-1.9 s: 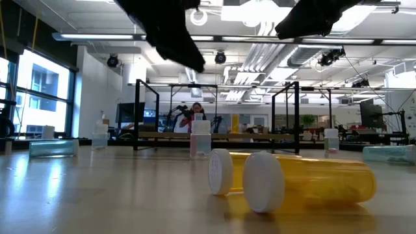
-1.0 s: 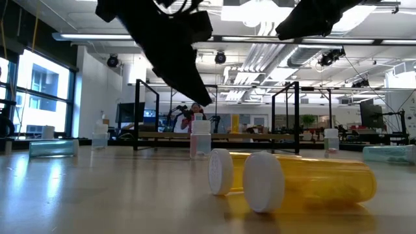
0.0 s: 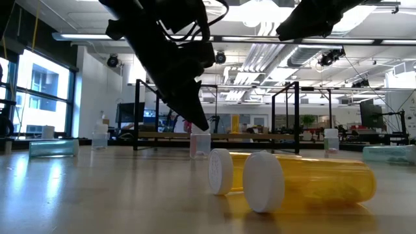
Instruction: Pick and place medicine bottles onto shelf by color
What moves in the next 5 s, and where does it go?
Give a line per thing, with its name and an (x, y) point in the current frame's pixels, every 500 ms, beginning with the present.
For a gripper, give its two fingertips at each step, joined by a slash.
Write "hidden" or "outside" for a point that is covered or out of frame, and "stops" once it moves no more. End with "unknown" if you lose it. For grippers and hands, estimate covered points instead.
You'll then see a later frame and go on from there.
clear square bottle with white cap and red contents: (201, 140) (200, 130) (195, 84) (183, 93) (194, 81) (186, 93) (178, 115) (177, 120) stops
robot's left gripper: (202, 128)/(205, 129) (207, 119)/(211, 118) (191, 77)/(198, 75) (176, 91)/(183, 90) (192, 67)/(199, 64) (181, 88)/(189, 89) (176, 111)/(183, 113) (174, 112)/(183, 113) (174, 113)/(185, 114) (182, 107)/(195, 107) (196, 89)/(206, 87)

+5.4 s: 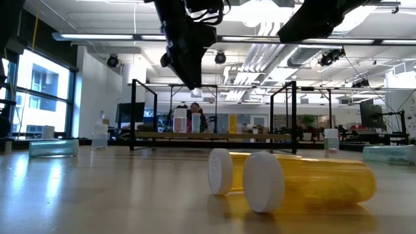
clear square bottle with white cap and red contents: (180, 121) (180, 121) (180, 121) (179, 121) (175, 121) (172, 121) (170, 122) stops
robot's left gripper: (192, 89)/(197, 88) (188, 101)/(188, 101) (186, 111)/(186, 111) (182, 114)/(182, 114) (177, 114)/(177, 114) (175, 115)/(175, 115) (173, 111)/(173, 111) (172, 110)/(172, 110) (169, 118)/(169, 118) (168, 117)/(168, 117) (190, 98)/(190, 98)

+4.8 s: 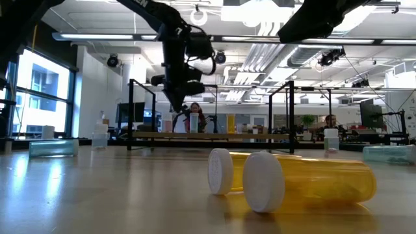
robot's left gripper: (179, 111)/(179, 111) (195, 72)/(195, 72) (200, 64)/(200, 64) (214, 64)/(214, 64) (215, 47)/(215, 47) stops
robot's right gripper: (279, 35)/(280, 41) (281, 36)/(281, 42) (290, 21)/(288, 31) (318, 6)/(311, 22) (396, 13)/(377, 35) outside outside outside outside outside outside

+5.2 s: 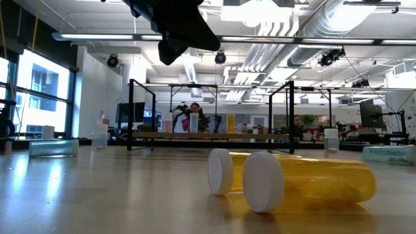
slim clear vial with red contents: hidden hidden (403, 17) (272, 29) (260, 17) (248, 6) (251, 3) (250, 1) (247, 1) stops
robot's left gripper: (218, 48)/(218, 48) (218, 52)/(219, 48) (215, 52)/(216, 36) (218, 44)/(219, 26) (229, 30)/(231, 12) (235, 21)/(236, 2) (243, 28)/(245, 4) (247, 7)/outside (250, 12)/outside (250, 4)/outside (250, 3)/outside
robot's right gripper: outside outside outside/(388, 13) (279, 41)/(271, 34) (258, 19)/(251, 10) (257, 16)/(250, 6) (257, 16)/(251, 6) (257, 13)/(251, 3) (252, 4)/outside stops

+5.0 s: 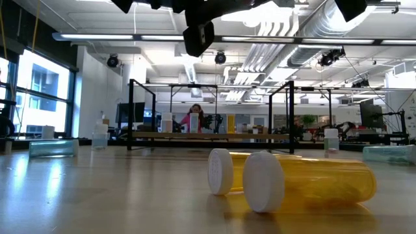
slim clear vial with red contents: (244, 1) (247, 3) (254, 21) (249, 34) (246, 42) (245, 38) (237, 44) (235, 47) (234, 53) (233, 59) (234, 57)
robot's left gripper: (250, 3)/outside (251, 11)/outside (250, 26)/(252, 16) (246, 41)/(248, 33) (241, 51)/(244, 47) (244, 44)/(247, 40) (235, 53)/(236, 49) (234, 58)/(235, 54) (231, 65)/(232, 62) stops
robot's right gripper: (252, 5)/outside (256, 12)/outside (256, 7)/outside outside outside outside outside/(240, 14) outside/(223, 13) (235, 25)/(236, 37) (238, 21)/(236, 34) (235, 39)/(233, 50)

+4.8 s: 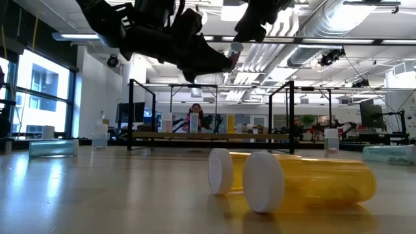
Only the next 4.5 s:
slim clear vial with red contents: (233, 57) (234, 57) (234, 57) (234, 57) (236, 62) (239, 68) (246, 77) (240, 88) (244, 98) (243, 87)
robot's left gripper: (231, 68)/(231, 64) (231, 67)/(231, 64) (231, 67)/(232, 64) (231, 67)/(232, 64) (230, 69)/(231, 66) (223, 74)/(228, 70) (210, 60)/(213, 53) (202, 37)/(202, 28) (199, 36)/(200, 27) (200, 35)/(200, 26)
robot's right gripper: (236, 33)/(234, 44) (236, 45)/(234, 56) (236, 52)/(235, 58) (233, 50)/(232, 57) (233, 51)/(233, 57) (239, 63)/(239, 67) (242, 75)/(245, 76) (235, 84)/(239, 87) (241, 95)/(244, 97) (239, 83)/(242, 84)

